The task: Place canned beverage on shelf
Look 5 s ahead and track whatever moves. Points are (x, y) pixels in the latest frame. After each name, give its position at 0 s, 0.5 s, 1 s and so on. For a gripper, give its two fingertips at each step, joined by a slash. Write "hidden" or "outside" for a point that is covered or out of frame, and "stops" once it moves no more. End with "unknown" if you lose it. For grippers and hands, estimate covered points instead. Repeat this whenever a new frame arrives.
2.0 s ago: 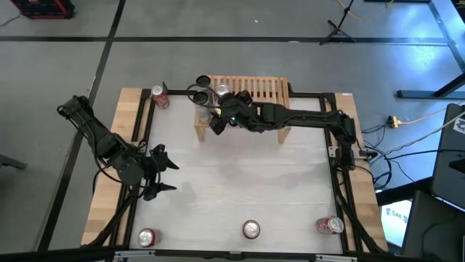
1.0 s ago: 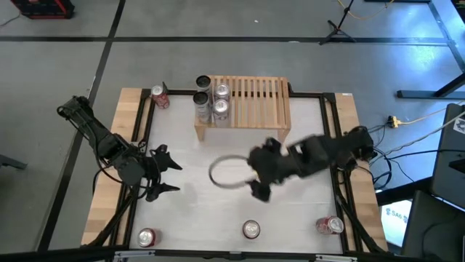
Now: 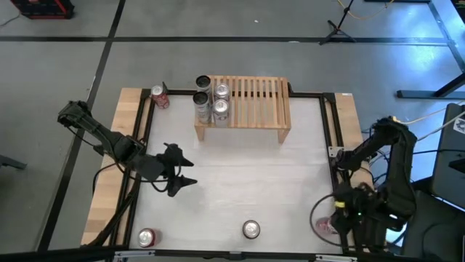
red soda can: (330, 226) (330, 226) (329, 226) (322, 220) (309, 212) (293, 193) (259, 138) (250, 111) (246, 99) stops
robot's left gripper: (194, 166)/(197, 181) (194, 164)/(199, 178) (194, 164)/(199, 178) (194, 164)/(199, 178) (194, 164)/(199, 178) (189, 160)/(190, 173) (184, 153)/(185, 167) (185, 147)/(187, 161) stops
robot's right gripper: (331, 217)/(343, 203) (332, 230)/(345, 218) (329, 230)/(342, 219) (327, 234)/(339, 222) (328, 232)/(335, 221) (295, 200)/(301, 188) (261, 140)/(267, 129) (254, 113)/(260, 103) (250, 104)/(256, 93) (248, 104)/(253, 93) (244, 104)/(250, 92)

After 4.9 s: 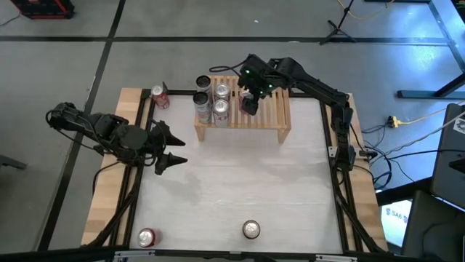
robot's left gripper: (186, 145)/(188, 160) (186, 145)/(188, 160) (186, 141)/(189, 156) (187, 132)/(191, 146) (180, 106)/(190, 113) (161, 88)/(175, 88) (153, 87)/(170, 89) (151, 86)/(167, 87) (151, 88)/(166, 90) (151, 89)/(166, 94) (155, 95)/(169, 100)
robot's right gripper: (244, 104)/(251, 92) (240, 103)/(245, 91) (239, 104)/(242, 89) (245, 100)/(249, 84) (273, 103)/(277, 86) (267, 107)/(273, 90) (267, 113)/(270, 96) stops

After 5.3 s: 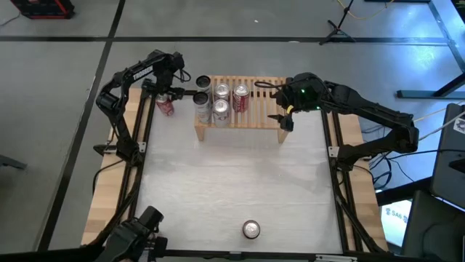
red soda can: (165, 104) (166, 106) (167, 107) (167, 108) (169, 108) (171, 114) (185, 137) (203, 164) (223, 186) (230, 186) (232, 185)
robot's left gripper: (157, 99)/(171, 103) (159, 102)/(172, 105) (159, 103)/(173, 107) (158, 102)/(172, 105) (161, 108)/(172, 111) (159, 111)/(171, 115) (155, 131)/(163, 137) (186, 155)/(188, 167) (216, 174)/(214, 188) (227, 175)/(222, 188) (229, 169)/(223, 182)
robot's right gripper: (268, 115)/(271, 98) (267, 115)/(271, 98) (267, 117)/(269, 100) (266, 116)/(268, 99) (266, 116)/(269, 99) (267, 117)/(269, 99) (266, 127)/(270, 112) (269, 165)/(272, 148) (278, 185)/(281, 167) (282, 190)/(285, 173) (280, 191)/(282, 173)

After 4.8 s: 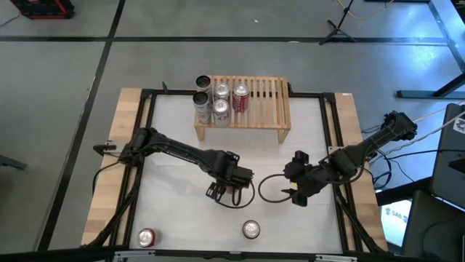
robot's left gripper: (229, 173)/(223, 186) (223, 168)/(217, 180) (231, 171)/(224, 185) (234, 171)/(227, 186) (229, 171)/(225, 189) (209, 173)/(214, 191) (208, 200)/(217, 214) (221, 215)/(226, 230) (223, 204)/(228, 219) (221, 190)/(227, 203) (218, 182)/(225, 194)
robot's right gripper: (281, 190)/(284, 173) (279, 191)/(282, 173) (279, 191)/(281, 173) (273, 194)/(275, 176) (275, 196)/(275, 177) (270, 185)/(272, 167) (270, 177)/(270, 158) (269, 177)/(270, 159) (256, 176)/(260, 160) (239, 173)/(245, 159) (235, 177)/(240, 162)

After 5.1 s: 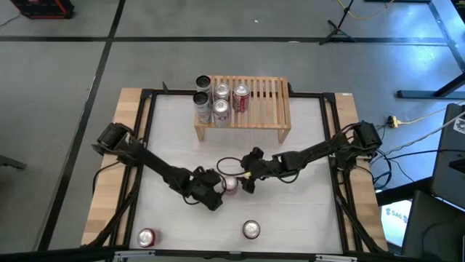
red soda can: (230, 185) (229, 187) (228, 188) (227, 188) (227, 190) (226, 191) (225, 192) (223, 191) (224, 191) (226, 185) (232, 157)
robot's left gripper: (216, 182)/(223, 194) (212, 171)/(221, 183) (210, 178)/(218, 190) (213, 194)/(218, 209) (215, 184)/(222, 197) (209, 179)/(217, 191) (208, 183)/(216, 196) (208, 184)/(215, 197) (209, 184)/(216, 197) (210, 183)/(216, 196) (197, 179)/(203, 193)
robot's right gripper: (235, 178)/(240, 164) (238, 191)/(240, 176) (234, 196)/(234, 180) (234, 182)/(238, 167) (230, 182)/(233, 166) (234, 192)/(235, 176) (234, 204)/(233, 188) (226, 201)/(225, 184) (224, 201)/(223, 184) (222, 198)/(221, 186) (230, 163)/(235, 150)

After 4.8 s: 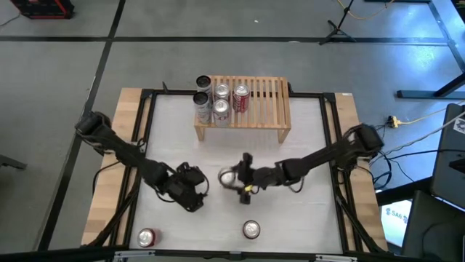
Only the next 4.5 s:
red soda can: (227, 178) (240, 125) (242, 113) stops
robot's left gripper: (202, 181)/(207, 195) (197, 178)/(203, 193) (197, 178)/(202, 193) (197, 178)/(202, 193) (197, 178)/(202, 193) (197, 178)/(202, 193) (200, 180)/(204, 195) (213, 192)/(216, 207) (219, 208)/(224, 220) (232, 221)/(236, 233)
robot's right gripper: (224, 185)/(226, 172) (236, 126)/(245, 116) (236, 115)/(245, 108) (235, 114)/(245, 107) (232, 115)/(245, 105) (234, 112)/(248, 100) (248, 132)/(255, 115) (279, 202)/(278, 181) (285, 234)/(284, 213) (262, 236)/(260, 215)

